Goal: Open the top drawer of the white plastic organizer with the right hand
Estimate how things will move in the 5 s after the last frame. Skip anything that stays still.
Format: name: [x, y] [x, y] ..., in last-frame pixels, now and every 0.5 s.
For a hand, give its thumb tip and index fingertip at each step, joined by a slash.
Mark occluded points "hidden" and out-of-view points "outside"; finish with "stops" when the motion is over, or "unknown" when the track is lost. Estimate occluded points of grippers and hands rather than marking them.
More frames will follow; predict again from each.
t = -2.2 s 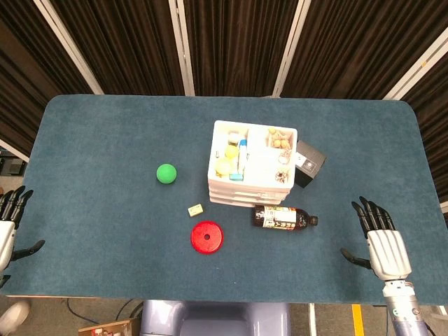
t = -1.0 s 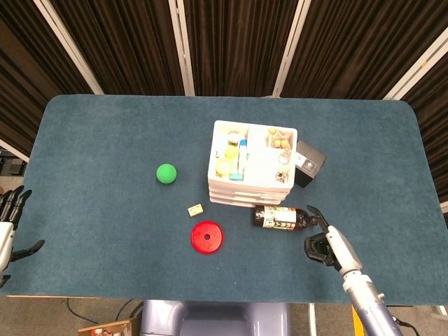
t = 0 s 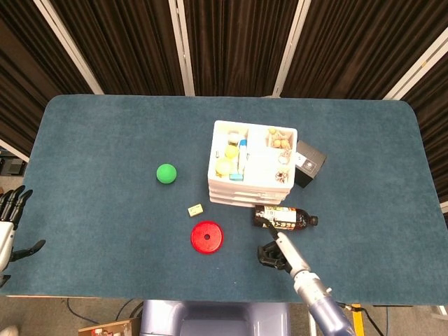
white plastic drawer organizer: [252, 164] [252, 164] [252, 164] [252, 164] [251, 163] [249, 164] [246, 170] [244, 173] stops
clear plastic drawer: [251, 172] [251, 172] [251, 172] [251, 172] [250, 171] [248, 173] [243, 179] [241, 185] stops
dark drink bottle with label: [283, 218] [283, 218] [283, 218] [283, 218] [283, 218] [283, 221] [283, 236] [283, 255] [283, 260] stops
right robot hand: [259, 248]/[256, 217] [239, 242]/[241, 211] [235, 221]/[239, 195] [233, 218]/[238, 193] [232, 213]/[234, 191] [229, 212]/[229, 193] [224, 221]/[223, 200] [222, 228]/[218, 208] [221, 234]/[215, 214] [223, 236]/[217, 219] [231, 233]/[221, 218]

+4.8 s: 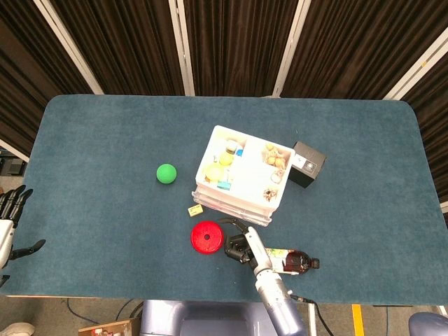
clear plastic drawer: [240, 187] [240, 187] [240, 187] [240, 187] [240, 187] [240, 187] [240, 187] [240, 187] [240, 187] [237, 195] [234, 204]
right robot hand: [227, 236]/[218, 220] [236, 228]/[226, 213] [247, 226]/[234, 215] [254, 234]/[240, 224] [259, 226]/[247, 208] [261, 226]/[249, 211] [261, 234]/[249, 209] [264, 236]/[251, 211] [268, 237]/[255, 211] [262, 235]/[253, 224] [258, 244]/[248, 234]

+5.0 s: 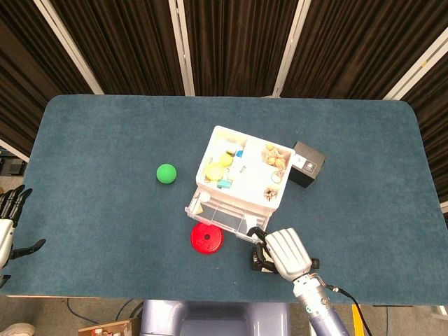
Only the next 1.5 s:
right robot hand: [258, 244]/[248, 234] [257, 251]/[244, 232] [262, 250]/[249, 221] [292, 240]/[284, 204]

